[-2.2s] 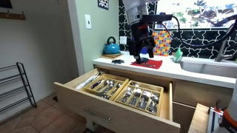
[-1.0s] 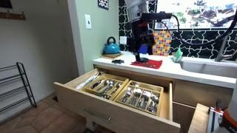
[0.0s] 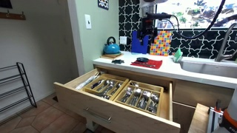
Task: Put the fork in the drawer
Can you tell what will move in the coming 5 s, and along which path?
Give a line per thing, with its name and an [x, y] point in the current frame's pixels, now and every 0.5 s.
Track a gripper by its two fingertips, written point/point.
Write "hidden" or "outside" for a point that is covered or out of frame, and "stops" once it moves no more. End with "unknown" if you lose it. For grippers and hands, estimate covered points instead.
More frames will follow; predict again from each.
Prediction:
gripper: [153, 44]/[143, 46] [155, 43]/[146, 45] [154, 45]/[146, 46] [154, 46]/[145, 46] [154, 49]/[146, 50] [152, 53]/[145, 53] [149, 56]/[144, 56] [146, 58]/[142, 58] [145, 60]/[142, 60] [145, 61]/[142, 61] [144, 61]/[143, 61]

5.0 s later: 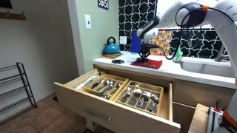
silver fork: [144, 64] [146, 59] [148, 55] [150, 55] [151, 59] [152, 62] [150, 67] [147, 72] [140, 82] [134, 88] [130, 91]
gripper: [144, 61]/[143, 61] [143, 58]/[142, 58] [146, 54]/[145, 54] [153, 55]/[153, 55] [154, 59]/[153, 59] [151, 61]/[150, 61] [151, 62]/[150, 62] [148, 72]/[147, 72] [141, 80]/[140, 80] [134, 86]/[133, 86] [133, 87]/[132, 87]

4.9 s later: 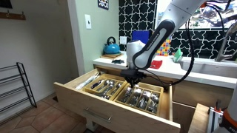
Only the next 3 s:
silver fork: [131, 91] [129, 93] [127, 95] [126, 97] stops
gripper: [133, 87]/[132, 87] [131, 88]/[131, 88] [129, 92]/[128, 92] [128, 95]/[127, 94] [127, 95]/[124, 94] [132, 94]/[123, 92] [135, 86]/[124, 84]

